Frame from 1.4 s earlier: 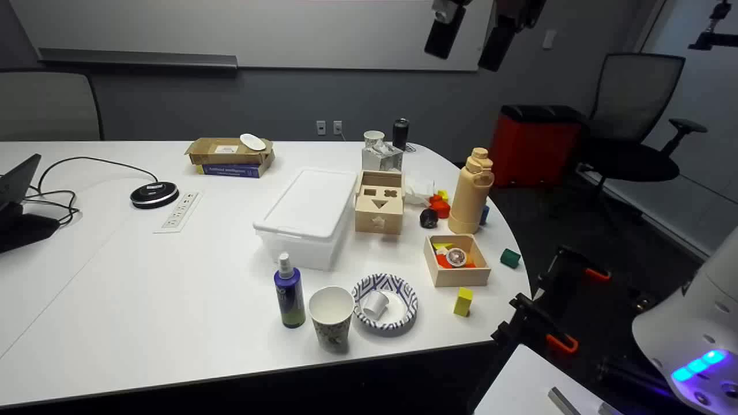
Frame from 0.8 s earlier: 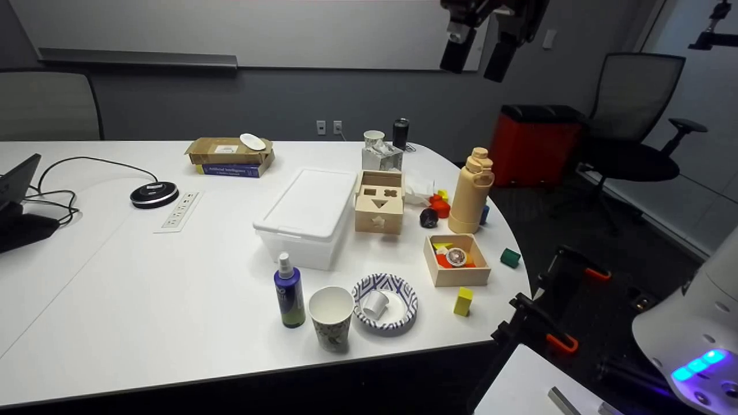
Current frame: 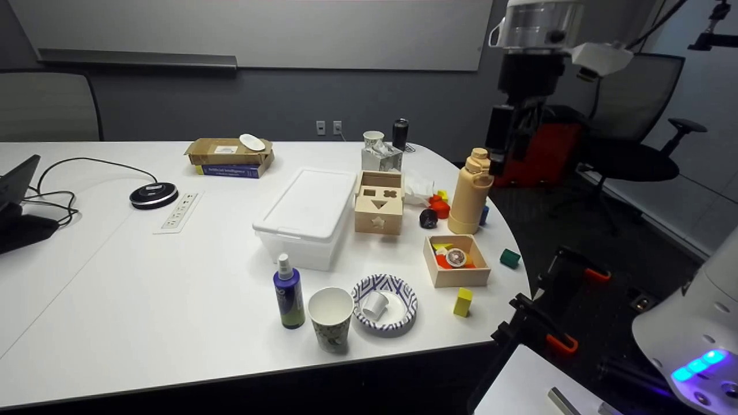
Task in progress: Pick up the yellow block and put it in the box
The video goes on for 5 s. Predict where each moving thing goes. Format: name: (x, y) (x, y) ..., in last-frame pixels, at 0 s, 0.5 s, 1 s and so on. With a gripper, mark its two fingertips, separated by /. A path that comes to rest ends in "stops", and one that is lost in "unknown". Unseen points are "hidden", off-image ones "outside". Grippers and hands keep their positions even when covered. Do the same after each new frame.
yellow block: (464, 302) (464, 302) (464, 302) (464, 302) (464, 302) (464, 302) (464, 302) (464, 302) (463, 302) (459, 301) (445, 274)
gripper: (515, 161)/(495, 175) (492, 207)/(478, 227) (493, 240)/(484, 264) (487, 260)/(482, 287) (482, 273)/(480, 302) (461, 273)/(459, 301) (461, 282)/(460, 310) (463, 282)/(461, 311) (463, 291)/(462, 311) (458, 294)/(458, 304) (450, 285)/(448, 295)

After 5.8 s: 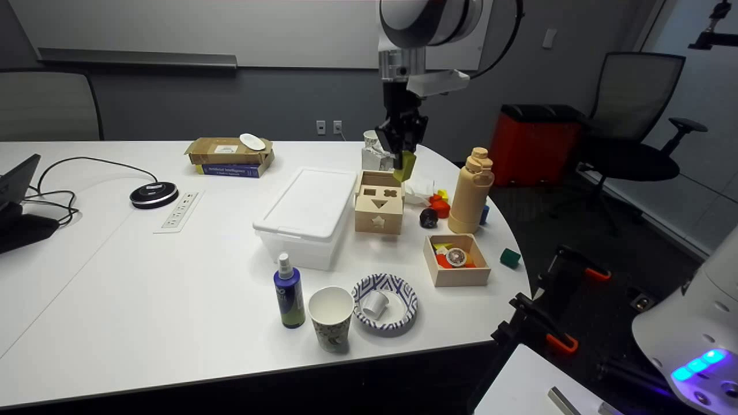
yellow block: (405, 166) (389, 163) (372, 161) (370, 167) (374, 175) (375, 180) (374, 183) (371, 182) (369, 184) (368, 194) hidden
gripper: (408, 165)/(398, 169) (388, 149)/(377, 149) (377, 159)/(365, 158) (376, 168)/(365, 167) (380, 176)/(369, 175) (382, 181)/(371, 180) (381, 183)/(370, 182) (378, 183)/(367, 182) (376, 185)/(365, 184) (375, 186)/(364, 185) (379, 183)/(357, 181)

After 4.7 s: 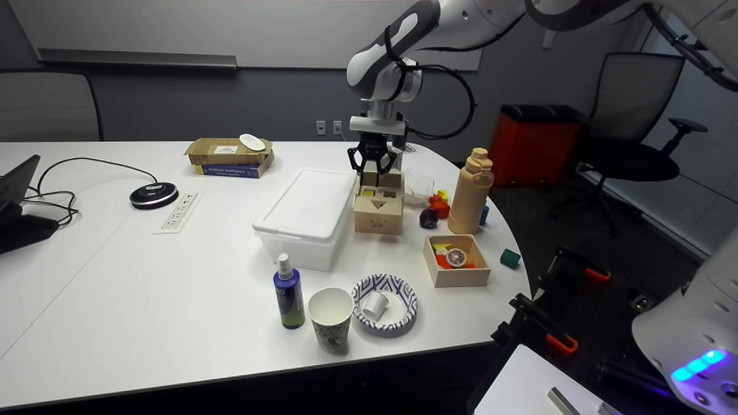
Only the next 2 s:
gripper: (376, 186)/(363, 185) (378, 178)/(349, 175) (369, 166)/(338, 162) (368, 153)/(335, 149) (373, 152)/(339, 149)

